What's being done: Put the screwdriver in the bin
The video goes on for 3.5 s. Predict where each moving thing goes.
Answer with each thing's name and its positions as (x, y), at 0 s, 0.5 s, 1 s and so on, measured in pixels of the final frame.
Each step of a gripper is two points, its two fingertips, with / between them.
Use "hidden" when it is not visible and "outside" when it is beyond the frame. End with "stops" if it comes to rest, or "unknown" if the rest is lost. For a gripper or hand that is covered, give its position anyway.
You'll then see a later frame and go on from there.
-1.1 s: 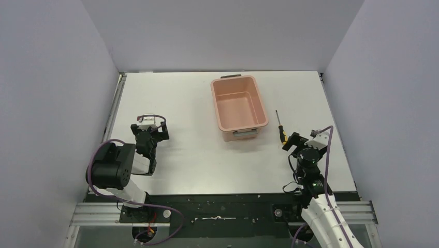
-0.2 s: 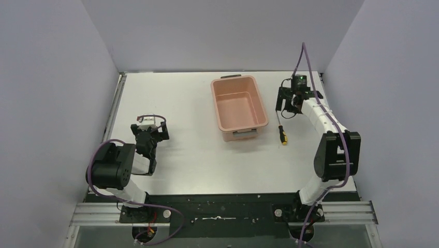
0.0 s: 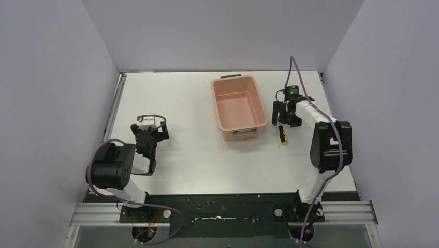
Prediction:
black and yellow screwdriver: (281, 128) (285, 113) (273, 92) (239, 86) hidden hidden (233, 121) (233, 121)
right gripper: (274, 124)/(297, 125) (283, 116)/(289, 117) (270, 98)/(276, 98) (236, 100)/(242, 99) (234, 125)/(241, 123) (237, 120)/(259, 117) (262, 104)/(292, 104) (276, 125)/(308, 127)

